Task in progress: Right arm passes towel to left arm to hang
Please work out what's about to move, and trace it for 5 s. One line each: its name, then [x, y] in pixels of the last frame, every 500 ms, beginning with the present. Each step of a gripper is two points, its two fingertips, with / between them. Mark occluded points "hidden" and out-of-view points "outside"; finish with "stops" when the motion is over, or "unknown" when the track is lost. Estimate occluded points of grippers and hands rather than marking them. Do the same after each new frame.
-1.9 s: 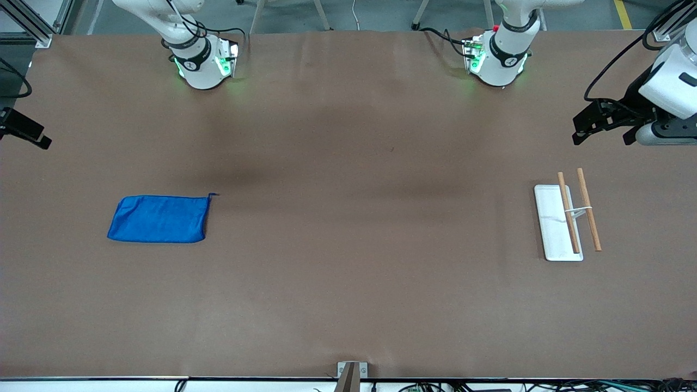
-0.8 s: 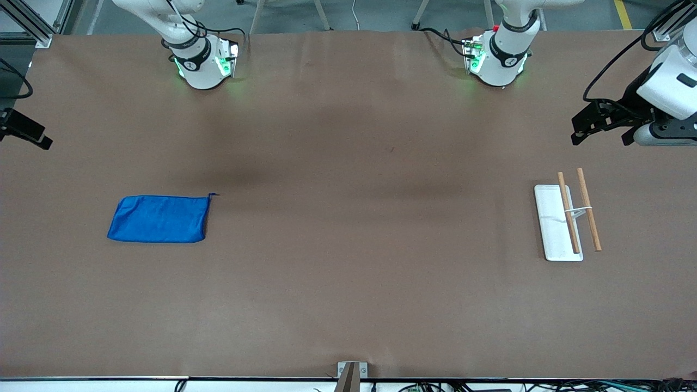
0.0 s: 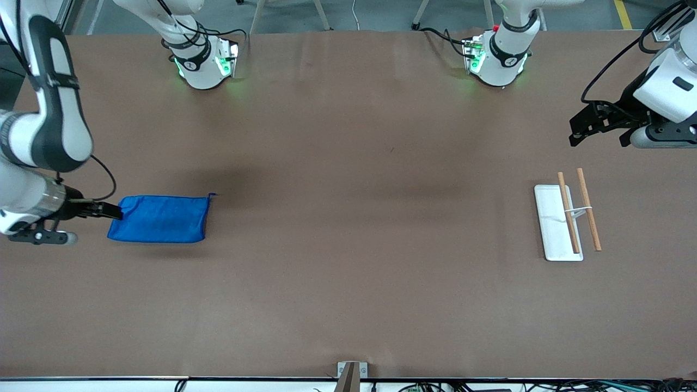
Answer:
blue towel: [159, 219] [159, 219] [159, 219] [159, 219] [161, 220] [154, 221] [157, 220] [222, 213] [322, 185] [380, 150] [410, 127]
robot's left gripper: [573, 143]/[619, 143] [572, 144]/[618, 144] [572, 144]/[618, 144] [572, 144]/[618, 144] [572, 144]/[618, 144] [570, 146]/[616, 146] [566, 145]/[611, 146] [566, 145]/[612, 145] [552, 139]/[595, 142] [531, 134]/[567, 145] [496, 117]/[519, 134]
robot's right gripper: [85, 213]/[118, 215] [119, 222]/[148, 223] [131, 220]/[158, 220] [135, 218]/[161, 219] [143, 220]/[154, 220] [138, 219]/[142, 219] [121, 217]/[126, 217] [205, 213]/[209, 213] [317, 181]/[320, 180] [384, 139]/[387, 137] [414, 114]/[415, 112]

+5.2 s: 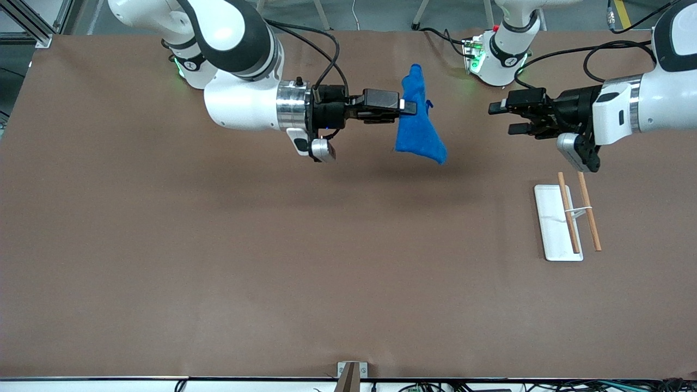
blue towel: [418, 121] [423, 118] [424, 118] [424, 118] [424, 118] [424, 118] [425, 119] [425, 119] [429, 123] [422, 161] [471, 190]
robot's left gripper: [490, 110]/[509, 129] [469, 107]/[475, 128] [457, 112]/[453, 132] [454, 115]/[443, 135] [441, 117]/[433, 136] [444, 120]/[434, 140] [440, 124]/[431, 142] [432, 131]/[431, 133] [435, 131]/[434, 131] [449, 142]/[449, 143] [491, 171]/[492, 171]
robot's right gripper: [420, 110]/[421, 108] [426, 107]/[427, 105] [426, 107]/[428, 105] [427, 106]/[429, 105] [428, 107]/[429, 105] [429, 107]/[430, 105] [429, 107]/[430, 106] [429, 107]/[430, 106] [426, 113]/[429, 110] [390, 150]/[404, 141] [344, 183]/[365, 172]

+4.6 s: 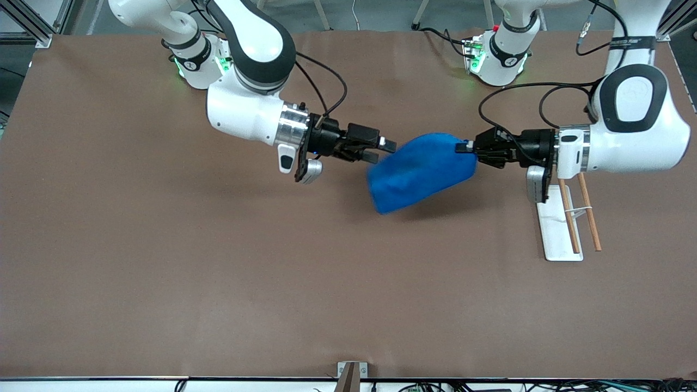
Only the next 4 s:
blue towel: [419, 172] [493, 197] [556, 219] [560, 218] stops
robot's left gripper: [457, 149]/[457, 149] [512, 182]/[513, 183] [585, 194]/[586, 194] [614, 189]/[615, 190] [620, 190]/[628, 194] [635, 197]/[667, 209] [614, 188]/[655, 195] [600, 140]/[645, 141] [606, 122]/[652, 122]
robot's right gripper: [378, 159]/[395, 149] [322, 195]/[345, 185] [243, 225]/[271, 218] [153, 226]/[189, 221] [53, 187]/[93, 189] outside/[32, 147] [4, 133]/[46, 140] outside/[37, 140] outside/[36, 142]

